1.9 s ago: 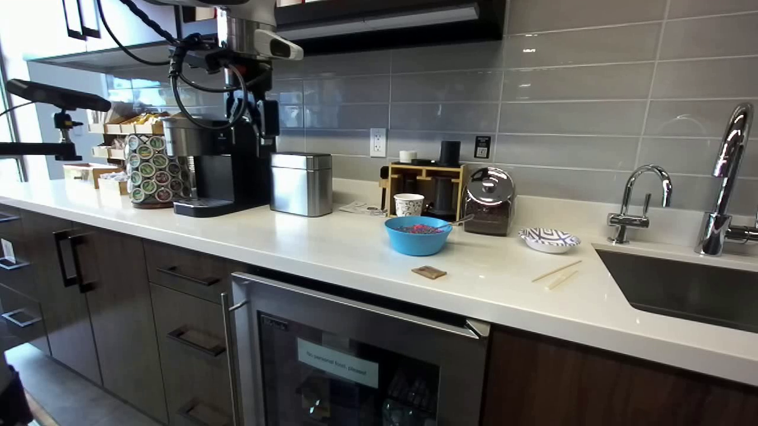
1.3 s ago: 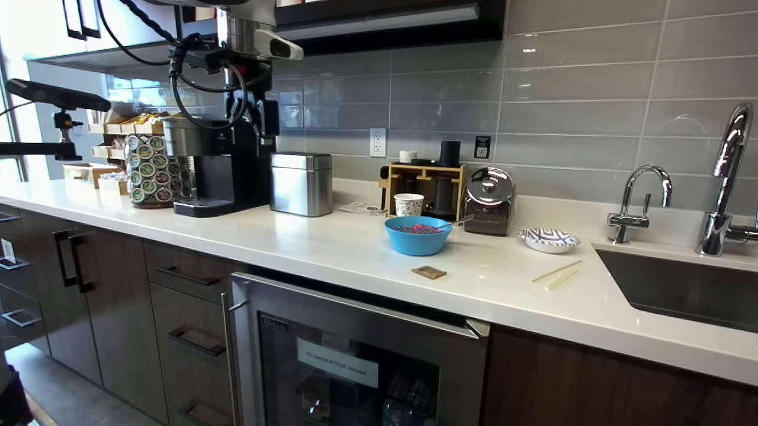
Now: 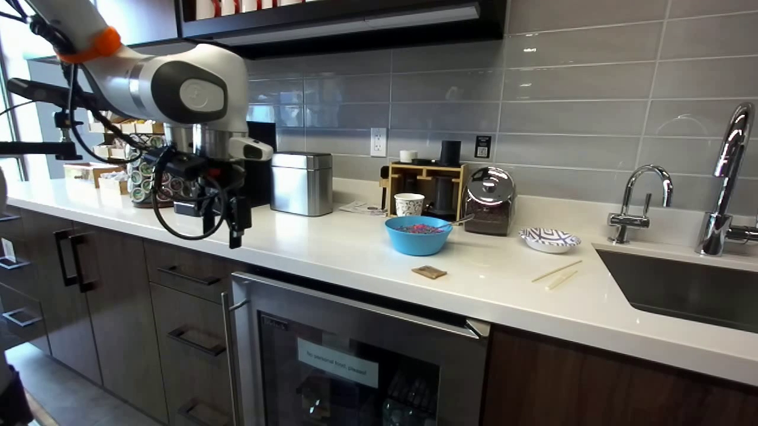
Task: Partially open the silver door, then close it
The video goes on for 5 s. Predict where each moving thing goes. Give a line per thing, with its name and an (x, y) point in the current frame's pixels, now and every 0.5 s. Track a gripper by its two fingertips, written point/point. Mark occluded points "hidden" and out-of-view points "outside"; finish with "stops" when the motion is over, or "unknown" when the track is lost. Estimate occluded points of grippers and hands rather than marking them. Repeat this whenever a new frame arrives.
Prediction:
gripper: (235, 247)/(210, 235) (236, 252)/(212, 240) (211, 270)/(200, 255) (195, 284)/(190, 269) (197, 292)/(197, 277) (207, 305)/(214, 287) (218, 308)/(228, 290) (223, 307)/(229, 297) (225, 310)/(227, 307) stops

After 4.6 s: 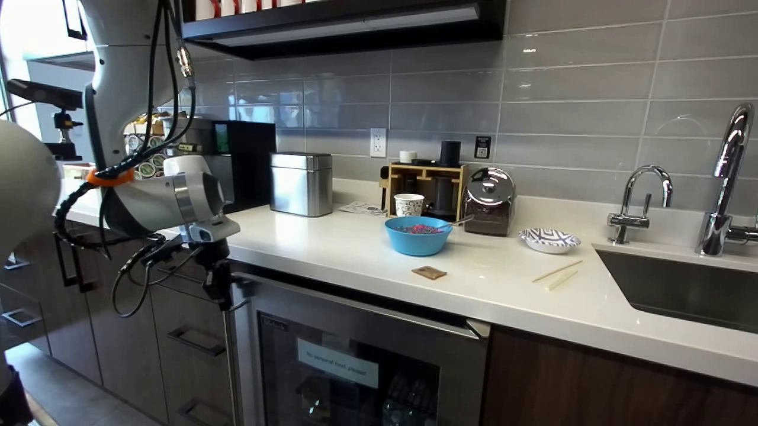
silver mini fridge door with glass panel: (353, 363) (352, 364) (339, 376) (337, 378) (338, 377) (337, 378) (336, 379) (335, 380) (334, 382) (330, 386) (328, 389)
gripper: (226, 309)/(227, 307) (226, 310)/(226, 308) (187, 334)/(188, 331) (191, 333)/(191, 331) (191, 334)/(191, 332) (191, 335)/(189, 333) (190, 335)/(188, 333) (190, 335)/(188, 333) (187, 339)/(182, 338) (175, 350)/(169, 350) (168, 356)/(162, 356)

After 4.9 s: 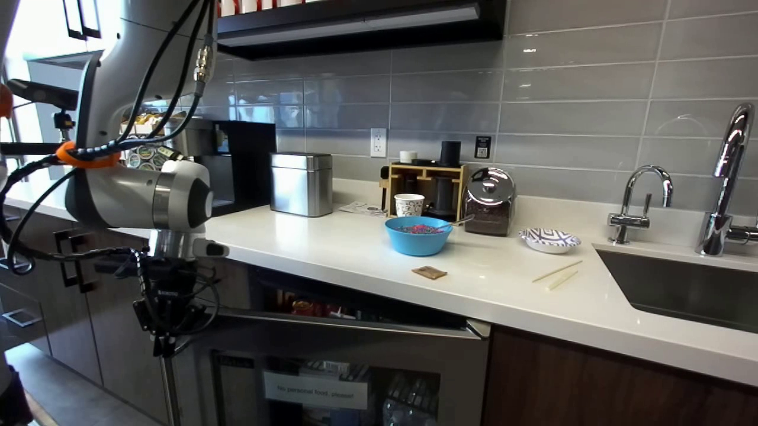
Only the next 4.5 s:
silver mini fridge door with glass panel: (328, 389) (328, 390) (327, 392) (327, 392) (327, 391) (331, 385) (335, 380) (345, 370) (353, 363) (353, 363)
gripper: (168, 356)/(162, 356) (166, 357)/(161, 357) (165, 359)/(159, 358) (164, 360)/(158, 359) (163, 360)/(158, 359) (173, 351)/(169, 349) (184, 341)/(181, 339) (210, 321)/(208, 319) (228, 309)/(226, 308) (239, 307)/(230, 302)

